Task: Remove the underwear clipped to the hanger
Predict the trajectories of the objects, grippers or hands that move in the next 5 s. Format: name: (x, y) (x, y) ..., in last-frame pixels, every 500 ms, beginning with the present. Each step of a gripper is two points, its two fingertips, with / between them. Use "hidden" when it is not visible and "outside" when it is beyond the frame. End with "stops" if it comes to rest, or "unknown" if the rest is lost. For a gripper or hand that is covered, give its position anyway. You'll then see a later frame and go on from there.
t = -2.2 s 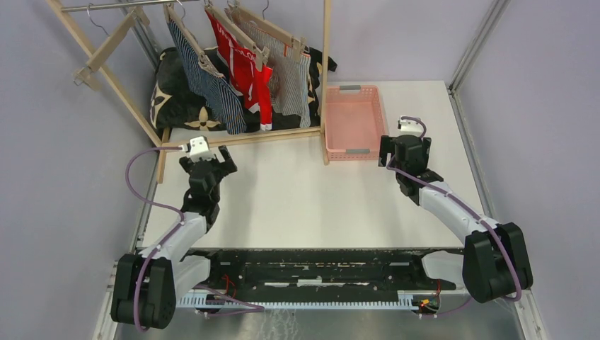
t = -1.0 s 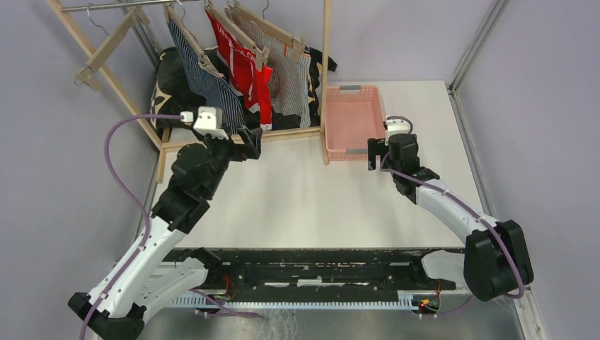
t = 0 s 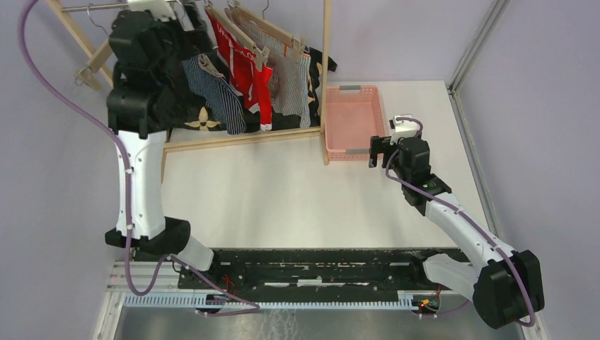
navy striped underwear: (211, 84) (211, 84) (212, 87) (210, 87) (208, 80) (209, 75) (211, 71) (207, 76) (203, 80) (214, 128) (241, 181)
wooden clip hanger: (190, 39) (190, 39) (190, 39) (188, 39) (186, 35) (186, 32) (186, 30) (182, 38) (178, 46) (199, 100) (231, 161)
robot's left gripper: (168, 30)/(204, 23) (182, 52)/(212, 45) (179, 48)/(205, 41) (174, 44)/(194, 38) (177, 42)/(190, 37) (186, 39)/(188, 38) (187, 38)/(188, 37) (180, 32)/(181, 32) (176, 50)/(178, 50) (195, 125)/(197, 125) (233, 170)/(234, 171)
robot's right gripper: (371, 149)/(398, 145) (368, 150)/(395, 146) (366, 151)/(393, 147) (365, 152)/(392, 147) (364, 153)/(391, 147) (363, 152)/(390, 147) (363, 152)/(390, 147) (363, 152)/(390, 146) (363, 152)/(390, 146) (360, 151)/(386, 145) (348, 148)/(373, 140)

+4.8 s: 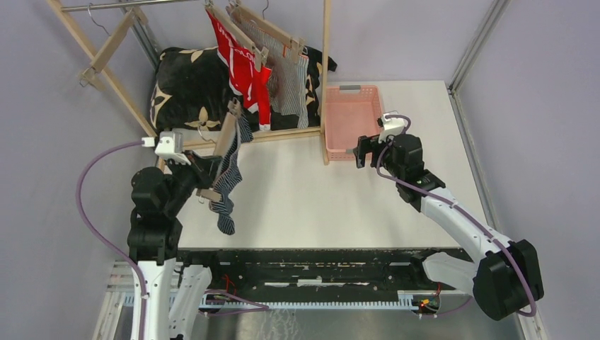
navy striped underwear: (229, 173) (268, 197) (279, 197) (279, 194) (281, 194) (279, 194) (249, 233) (246, 226) (260, 212) (260, 206) (267, 202)
wooden clip hanger: (221, 152) (252, 180) (264, 178) (265, 170) (265, 169) (265, 169) (266, 169) (265, 155) (263, 140) (262, 129) (263, 122)
robot's left gripper: (219, 156)/(220, 156) (246, 186)/(247, 186) (256, 186)/(256, 186) (257, 176)/(258, 177) (258, 177)/(258, 177) (258, 176)/(258, 177) (258, 178)/(259, 178) (256, 165)/(256, 166) (255, 150)/(256, 150) (256, 143)/(256, 143) (260, 136)/(260, 137)
robot's right gripper: (354, 149)/(379, 143) (334, 134)/(355, 122) (319, 145)/(323, 124) (308, 148)/(307, 129) (294, 146)/(292, 132) (293, 146)/(292, 137) (293, 144)/(293, 140) (294, 145)/(297, 127) (277, 142)/(279, 126) (265, 122)/(267, 110) (256, 116)/(256, 116)

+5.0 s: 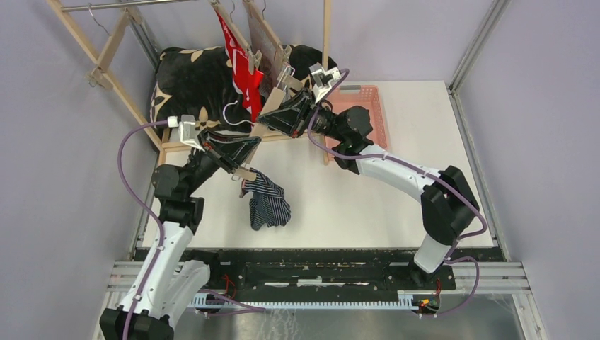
navy striped underwear: (267, 202) (270, 204) (278, 196) (284, 196) (290, 199) (293, 200) (293, 200) (293, 200) (293, 200) (290, 198) (285, 191)
wooden clip hanger: (263, 121) (267, 125) (276, 122) (277, 121) (277, 119) (275, 118) (266, 114) (251, 112) (199, 125) (214, 129) (212, 99)
robot's left gripper: (260, 137)/(260, 137) (255, 140)/(261, 144) (246, 150)/(254, 154) (251, 151)/(259, 156) (258, 150)/(259, 151) (255, 142)/(261, 149) (263, 149)/(263, 149) (244, 146)/(244, 146) (201, 157)/(201, 157) (213, 158)/(213, 158) (209, 125)/(209, 125)
robot's right gripper: (256, 116)/(256, 116) (260, 123)/(260, 122) (270, 118)/(271, 116) (270, 117)/(271, 116) (273, 112)/(273, 110) (270, 114)/(271, 112) (267, 114)/(267, 112) (273, 142)/(282, 118) (275, 196)/(293, 173) (286, 218)/(302, 198) (291, 196)/(291, 196)

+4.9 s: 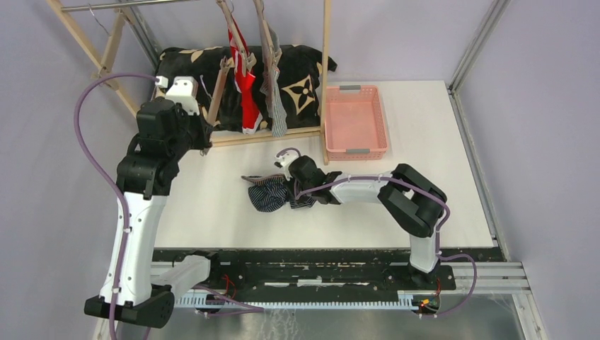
navy striped underwear: (282, 193) (308, 175) (344, 120) (351, 122) (353, 127) stops
wooden clip hanger: (214, 103) (196, 68) (179, 53) (170, 41) (155, 34) (151, 31) (149, 29) (143, 28) stops
robot's left gripper: (209, 127)/(209, 127) (194, 91)/(194, 91) (180, 75)/(180, 75) (170, 61)/(170, 61) (157, 53)/(157, 53) (151, 49)/(151, 49) (148, 50)/(152, 49) (130, 45)/(152, 41) (112, 39)/(146, 34) (185, 27)/(213, 28) (209, 30)/(235, 26)
robot's right gripper: (290, 196)/(290, 196) (308, 157)/(308, 157) (345, 104)/(345, 104) (354, 103)/(354, 103) (356, 114)/(356, 114) (357, 113)/(357, 113) (358, 116)/(358, 116) (360, 118)/(360, 118) (350, 120)/(374, 116) (355, 102)/(381, 98) (360, 104)/(388, 98)

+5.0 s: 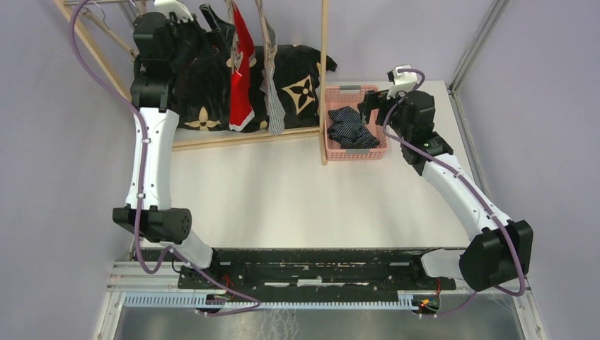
wooden clip hanger: (143, 26) (146, 26) (144, 32) (143, 32) (144, 32) (142, 32) (142, 34) stops
red underwear: (241, 72) (241, 71) (236, 60) (242, 57) (240, 55) (230, 56) (222, 61) (215, 66) (213, 95) (222, 161) (275, 175)
wooden clip hanger: (232, 31) (232, 30) (229, 26) (229, 23) (228, 22) (217, 25) (207, 36) (201, 45) (201, 78) (216, 146) (259, 162)
gray striped underwear: (272, 75) (271, 75) (271, 75) (268, 74) (264, 73) stops
robot's left gripper: (208, 30)/(234, 27) (215, 27)/(241, 24) (222, 31)/(232, 30) (226, 33)/(229, 32) (226, 31)/(228, 31) (215, 28)/(218, 28) (204, 45)/(207, 45) (198, 47)/(201, 48) (190, 93)/(193, 93) (212, 150)/(214, 151) (251, 171)/(253, 172)
robot's right gripper: (360, 104)/(388, 98) (360, 108)/(387, 102) (360, 109)/(387, 103) (362, 108)/(389, 101) (362, 109)/(389, 102) (361, 110)/(389, 102) (360, 111)/(387, 103) (358, 113)/(384, 105) (354, 117)/(379, 110) (341, 124)/(363, 116) (323, 125)/(338, 117)

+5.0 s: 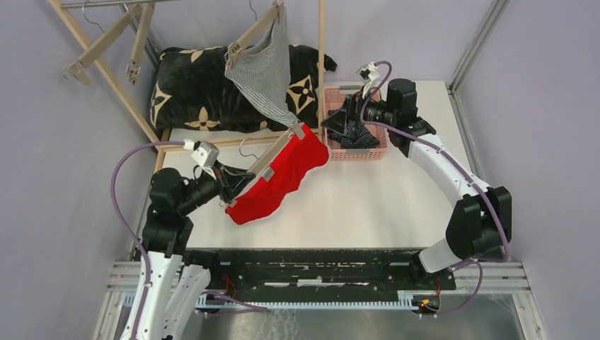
red underwear: (279, 176) (289, 182) (295, 179) (296, 180) (297, 180) (294, 176) (294, 176) (294, 176) (296, 175) (298, 172) (300, 170)
wooden clip hanger: (262, 163) (273, 168) (276, 165) (277, 163) (277, 163) (276, 162) (276, 162) (276, 162) (277, 160) stops
robot's left gripper: (253, 172)/(255, 173) (261, 180)/(262, 182) (265, 176)/(266, 177) (265, 173)/(266, 175) (265, 173)/(266, 175) (265, 172)/(266, 173) stops
robot's right gripper: (322, 123)/(335, 114) (321, 120)/(328, 107) (316, 129)/(318, 115) (306, 139)/(306, 129) (305, 137)/(305, 133) (303, 125)/(304, 121) (303, 127)/(304, 119) (304, 128)/(304, 123) (303, 131)/(305, 119) (303, 125)/(304, 115) (303, 124)/(303, 111)

